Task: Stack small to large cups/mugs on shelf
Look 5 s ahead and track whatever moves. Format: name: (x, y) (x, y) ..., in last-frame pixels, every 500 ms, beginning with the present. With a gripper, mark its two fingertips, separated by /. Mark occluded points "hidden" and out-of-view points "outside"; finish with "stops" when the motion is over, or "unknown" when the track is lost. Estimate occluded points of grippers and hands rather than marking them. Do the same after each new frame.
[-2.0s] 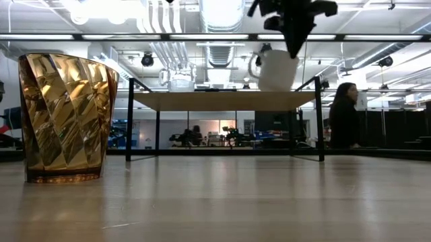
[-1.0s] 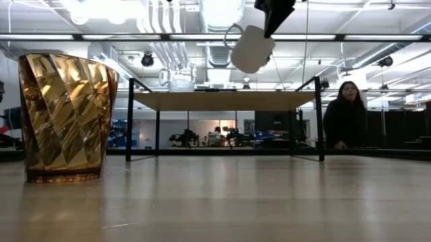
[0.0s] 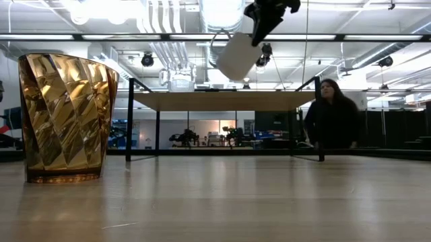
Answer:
white mug: (236, 56) (240, 66) stops
robot's left gripper: outside outside outside (213, 12)/(214, 8) (215, 25)/(216, 21) (220, 38)/(221, 35) (220, 40)/(222, 37) (220, 39)/(222, 35) (220, 40)/(222, 35) (221, 35)/(223, 30) (226, 43)/(228, 39)
robot's right gripper: (254, 45)/(254, 45) (256, 55)/(256, 55) stops

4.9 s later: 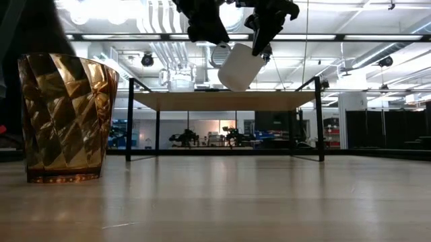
robot's left gripper: (225, 43)/(227, 38) (226, 43)/(228, 39) (223, 46)/(225, 42) (225, 45)/(227, 41) (226, 42)/(227, 41) (227, 46)/(228, 42) (228, 50)/(229, 48) (228, 51)/(229, 49) (228, 50)/(229, 49) (228, 51)/(229, 50) (224, 59)/(225, 58)
robot's right gripper: (255, 55)/(255, 55) (255, 55)/(254, 55) (255, 55)/(254, 55) (254, 55)/(254, 55) (254, 55)/(254, 55) (254, 55)/(254, 55) (255, 55)/(255, 55) (255, 55)/(255, 55) (255, 54)/(253, 55) (257, 52)/(256, 52) (263, 49)/(262, 49)

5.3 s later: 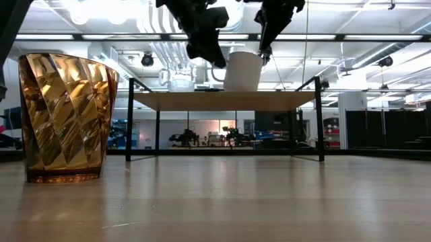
amber faceted cup: (67, 117) (67, 117) (67, 117) (67, 117) (67, 117) (67, 117) (67, 117) (67, 117) (67, 117) (67, 117) (74, 106)
robot's left gripper: (222, 65)/(223, 64) (217, 70)/(217, 69) (217, 70)/(218, 68) (212, 55)/(214, 52) (180, 11)/(180, 2) (131, 6)/outside (102, 29)/(93, 13) (87, 57)/(77, 45) (91, 70)/(84, 58) (90, 79)/(83, 68) (91, 95)/(86, 85)
robot's right gripper: (263, 49)/(262, 49) (266, 50)/(265, 50) (266, 50)/(265, 50) (267, 50)/(266, 50) (277, 45)/(276, 46) outside outside outside outside stops

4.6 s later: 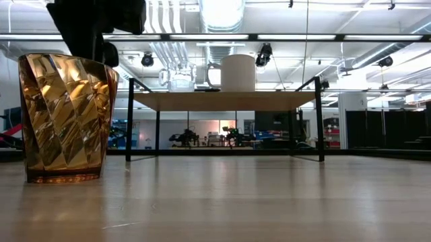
amber faceted cup: (67, 117) (75, 103) (84, 89) (121, 65) (139, 54) (140, 53) (153, 48) (173, 40) (181, 37) stops
robot's left gripper: (92, 79)/(86, 68) (94, 97)/(88, 87) (99, 80)/(99, 79) (133, 55)/(132, 54) (141, 49)/(141, 49) (142, 49)/(142, 48) (145, 49)/(145, 49) (161, 40)/(161, 39) (173, 28)/(173, 27) stops

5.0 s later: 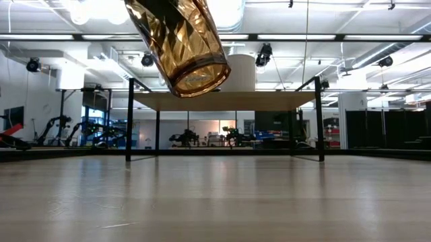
amber faceted cup: (179, 38) (182, 43) (185, 47) (184, 51) (185, 52) (187, 49) (192, 63) (204, 84) (214, 103) (216, 111) (221, 120)
robot's left gripper: (175, 26)/(175, 26) (170, 33)/(170, 33) (177, 42)/(177, 41) (177, 48)/(177, 47) (181, 44)/(181, 44) (181, 44)/(181, 43) (184, 54)/(184, 54) (193, 81)/(193, 80) (200, 91)/(200, 91) (202, 95)/(202, 95) (205, 99)/(207, 93)
robot's right gripper: outside outside outside outside outside outside outside outside/(208, 5) (216, 1)/(210, 9) stops

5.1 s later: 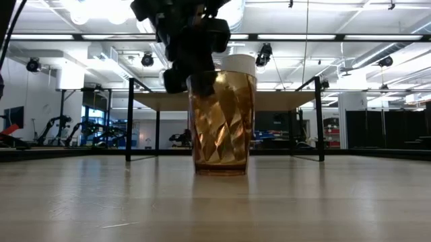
amber faceted cup: (222, 122) (224, 122) (224, 122) (224, 122) (223, 122) (222, 122) (229, 116) (241, 98) (252, 73) (263, 48) (285, 48)
robot's left gripper: (209, 93)/(211, 87) (216, 76)/(218, 69) outside outside outside outside outside stops
robot's right gripper: (218, 0)/(211, 9) outside outside (243, 30)/(233, 35) (255, 69)/(243, 71) (248, 87)/(237, 86) (241, 89)/(239, 88) (255, 39)/(255, 39) outside (259, 25)/(259, 25) (261, 21)/(261, 22)

